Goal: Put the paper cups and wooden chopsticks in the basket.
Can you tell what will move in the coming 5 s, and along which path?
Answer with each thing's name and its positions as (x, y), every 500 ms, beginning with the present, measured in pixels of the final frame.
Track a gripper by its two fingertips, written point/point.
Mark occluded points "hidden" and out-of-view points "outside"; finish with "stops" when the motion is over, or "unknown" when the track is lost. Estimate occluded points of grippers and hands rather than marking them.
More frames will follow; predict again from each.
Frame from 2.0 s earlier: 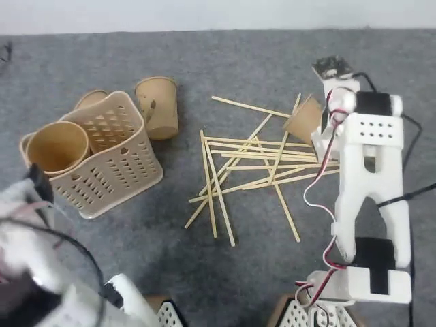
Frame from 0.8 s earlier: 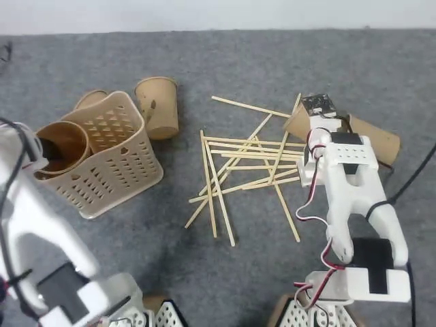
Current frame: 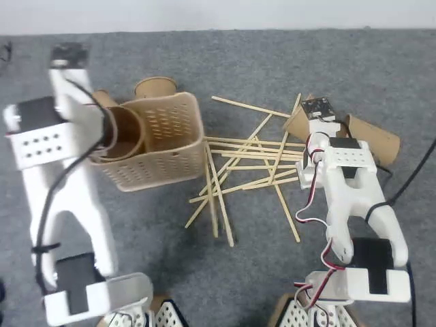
beige plastic basket: (150, 142) (174, 138) (188, 135) stops
brown paper cup: (119, 137) (144, 130) (158, 123) (157, 119) stops
brown paper cup: (104, 119) hidden hidden (104, 119) (104, 119) (104, 119) (105, 122) (98, 141) (67, 182) (23, 223) (13, 258)
left gripper: (109, 136)/(99, 138) (140, 138)/(124, 138) (133, 118)/(111, 122) (79, 90)/(56, 99) (102, 79)/(82, 92) (74, 63)/(64, 83) (88, 79)/(77, 97) (103, 114)/(92, 125) (69, 165)/(62, 169) (8, 204)/(3, 208) outside
right gripper: (313, 164)/(322, 164) (313, 164)/(322, 164) (313, 165)/(321, 165) (311, 166)/(319, 166) (306, 166)/(314, 166) (305, 166)/(313, 166) stops

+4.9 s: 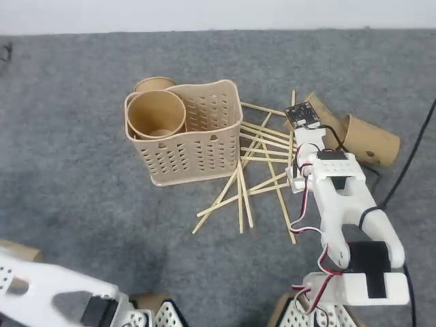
brown paper cup: (12, 259) (20, 253) (37, 258) (40, 270) (59, 284) (56, 278) (56, 259) (54, 197) (92, 114) (145, 101) (169, 104)
left gripper: outside (4, 247)/(1, 252) (24, 251)/(19, 255) (35, 268)/(29, 268) (44, 271)/(36, 271) (42, 263)/(35, 265) (42, 251)/(35, 253) (40, 195)/(34, 197) (73, 120)/(66, 122) (124, 102)/(116, 104) (151, 101)/(143, 102)

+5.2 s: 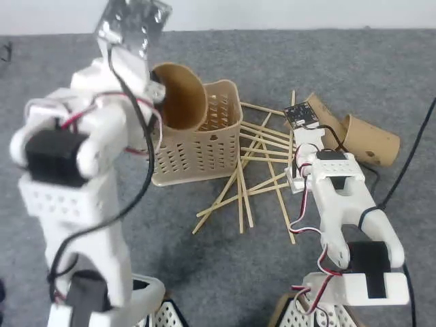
brown paper cup: (174, 98) (171, 95) (160, 108) (157, 111) (157, 111) (158, 110) (158, 110) (158, 110) (158, 110) (161, 109) (165, 107)
brown paper cup: hidden hidden (158, 108) (158, 108) (158, 108) (144, 111) (129, 119) (127, 121) (126, 121) (134, 119) (143, 117)
left gripper: (157, 95)/(149, 97) (159, 91)/(148, 92) (153, 93)/(126, 98) (127, 74)/(95, 84) (145, 62)/(119, 77) (128, 81)/(110, 93) (59, 115)/(38, 120) (80, 111)/(55, 114) (114, 123)/(90, 120) (125, 124)/(106, 121) (131, 120)/(117, 119)

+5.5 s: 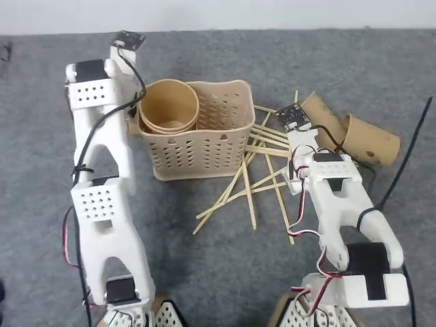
beige plastic basket: (198, 129) (195, 129) (193, 129) (191, 129) (193, 129) (203, 129) (189, 131) (189, 131) (189, 132) (188, 132) (125, 138)
brown paper cup: (169, 114) (167, 114) (165, 114) (163, 114) (165, 113) (176, 114) (160, 117) (160, 117) (160, 117) (160, 119) (96, 124)
brown paper cup: (169, 106) (167, 106) (165, 106) (163, 106) (165, 105) (177, 106) (160, 110) (160, 110) (160, 110) (158, 111) (94, 116)
brown paper cup: (153, 114) (154, 111) (156, 108) (157, 106) hidden hidden hidden hidden hidden hidden (172, 104)
left gripper: (136, 116)/(128, 117) (127, 111)/(119, 114) (119, 107)/(111, 110) (121, 106)/(113, 109) (136, 99)/(128, 104) (150, 94)/(142, 98) (86, 83)/(76, 87) (114, 79)/(90, 91) (146, 104)/(125, 112) (149, 112)/(135, 115) (82, 117)/(72, 120)

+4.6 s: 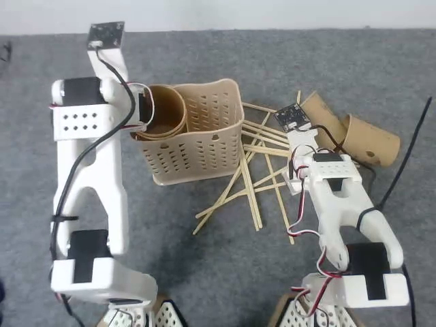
beige plastic basket: (188, 132) (109, 140) (63, 136) stops
brown paper cup: (159, 119) (80, 125) (27, 122) (22, 125) hidden (20, 127) stops
brown paper cup: (158, 112) (78, 117) (22, 114) (16, 119) hidden (15, 121) stops
brown paper cup: hidden (172, 104) (172, 104) (172, 104) (172, 104) (172, 104) (172, 104) (172, 104) (186, 101) (192, 89) (187, 83)
left gripper: (150, 113)/(138, 116) (65, 119)/(56, 121) (14, 120)/(5, 124) (39, 89)/(21, 105) (112, 64)/(84, 82) (187, 89)/(158, 96) (174, 103)/(150, 105) (178, 98)/(158, 104) (198, 96)/(181, 102) (204, 88)/(191, 92) (204, 84)/(191, 87)

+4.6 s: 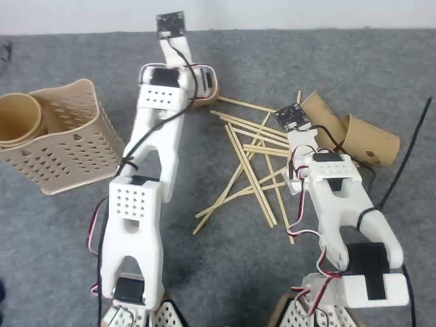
brown paper cup: (193, 87) (186, 82) hidden (89, 17) (14, 24) hidden (10, 95) hidden (12, 117) (12, 117) hidden
left gripper: (206, 86)/(193, 90) (203, 83)/(191, 86) (186, 71)/(174, 74) (146, 46)/(133, 46) (53, 52)/(38, 53) (16, 94)/(7, 96) (36, 114)/(19, 110) (33, 113)/(12, 116) (21, 94)/(10, 116) (23, 65)/(10, 98) (69, 63)/(47, 95)

